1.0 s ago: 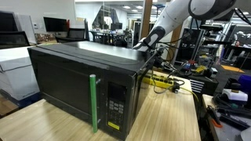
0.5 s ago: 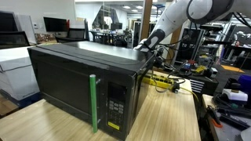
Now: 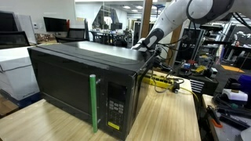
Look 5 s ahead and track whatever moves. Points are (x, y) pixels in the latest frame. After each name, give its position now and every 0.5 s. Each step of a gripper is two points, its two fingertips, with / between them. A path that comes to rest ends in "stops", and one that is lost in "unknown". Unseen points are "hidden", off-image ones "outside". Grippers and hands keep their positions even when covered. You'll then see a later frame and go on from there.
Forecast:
black power cord with plug: (168, 82) (168, 82) (168, 82) (168, 82) (168, 82) (167, 82) (166, 81) (165, 81) (164, 81) stops
black robot gripper: (171, 73)/(174, 70) (171, 74)/(174, 71) (172, 75)/(174, 73) (172, 76)/(174, 74) (171, 76)/(173, 74) (171, 77)/(173, 74) (170, 77)/(172, 75) (168, 78)/(171, 76) (167, 78)/(169, 76) (166, 78)/(168, 76) (165, 78)/(167, 76)

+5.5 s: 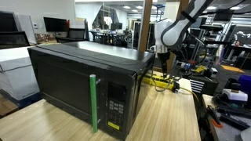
black robot gripper: (164, 77)/(166, 76) (168, 74)/(169, 72) (171, 71)/(173, 69) (175, 71)/(177, 69) (176, 71)/(178, 70) (171, 74)/(173, 73) (165, 77)/(167, 76) (165, 78)/(167, 76) (168, 78)/(170, 76) stops

